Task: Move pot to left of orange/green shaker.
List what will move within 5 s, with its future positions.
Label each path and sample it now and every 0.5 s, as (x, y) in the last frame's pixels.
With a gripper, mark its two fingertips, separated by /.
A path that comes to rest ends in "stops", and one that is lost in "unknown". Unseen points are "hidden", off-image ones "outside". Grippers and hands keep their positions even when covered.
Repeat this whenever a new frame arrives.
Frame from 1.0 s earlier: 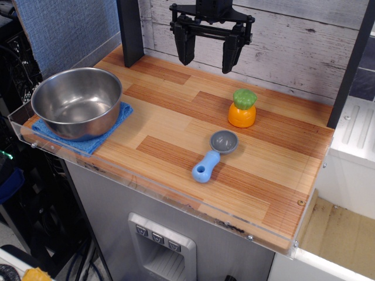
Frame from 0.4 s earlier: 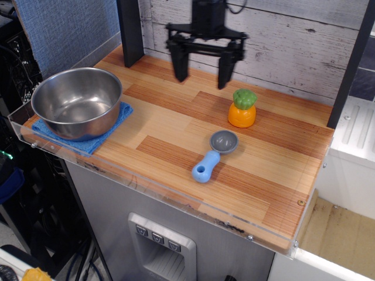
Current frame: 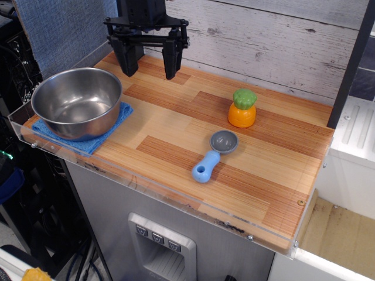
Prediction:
stainless steel pot: (77, 104) (77, 104) (77, 104) (79, 103) (77, 104) (78, 104) (77, 103) (75, 100) (72, 98) (103, 84) (170, 79)
black robot gripper: (130, 76)/(170, 79) (108, 77)/(147, 83) (112, 83)/(149, 92) (113, 87)/(148, 99) (105, 90)/(142, 103) (112, 98)/(126, 103) (113, 102)/(122, 105) (109, 99)/(118, 102) (105, 96)/(114, 100) (125, 70)/(134, 73) (194, 68)/(202, 71)

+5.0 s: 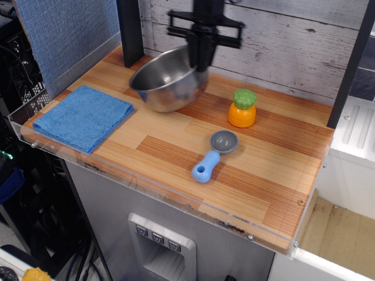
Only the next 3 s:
stainless steel pot: (170, 79) (193, 84) (176, 86) stops
black robot gripper: (194, 68)/(202, 71) (224, 82)/(232, 86) (209, 89)/(217, 92) (202, 96)/(218, 103) (193, 87)/(229, 96) (178, 69)/(215, 79) (163, 52)/(201, 61)

